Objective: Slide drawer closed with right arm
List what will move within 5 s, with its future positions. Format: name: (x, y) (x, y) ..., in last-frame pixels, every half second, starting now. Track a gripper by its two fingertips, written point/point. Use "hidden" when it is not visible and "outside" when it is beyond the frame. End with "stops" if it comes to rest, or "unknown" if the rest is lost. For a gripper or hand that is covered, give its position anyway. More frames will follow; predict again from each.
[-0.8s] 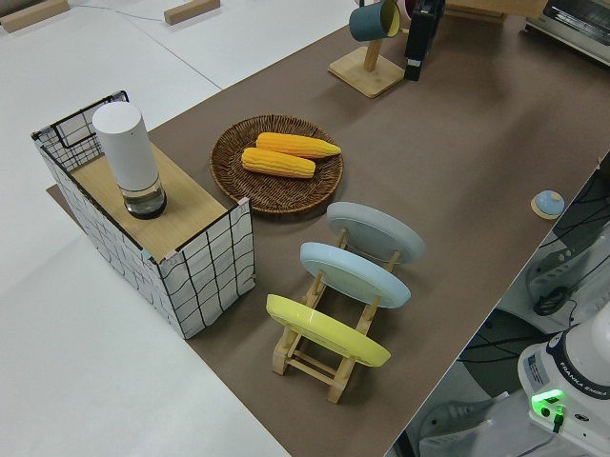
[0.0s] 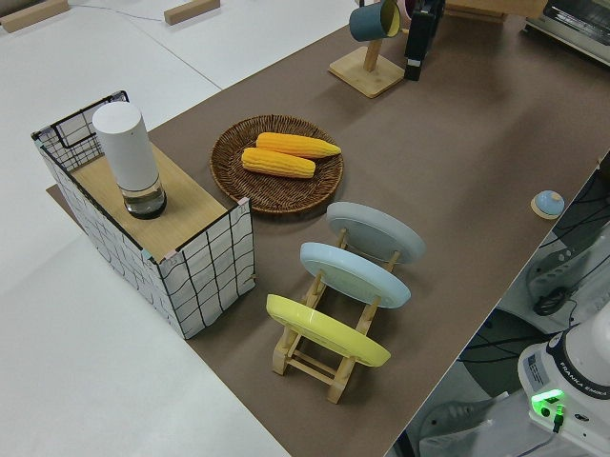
wooden drawer: (499, 5) (499, 5) (499, 5) (499, 5) (499, 5) (499, 5) (499, 5) (498, 5) (493, 4) (487, 4) (480, 5)
right gripper: outside outside outside outside outside (497, 23)/(499, 21) (492, 20)/(495, 18) (486, 15)/(489, 13) (481, 7)/(484, 5) outside outside

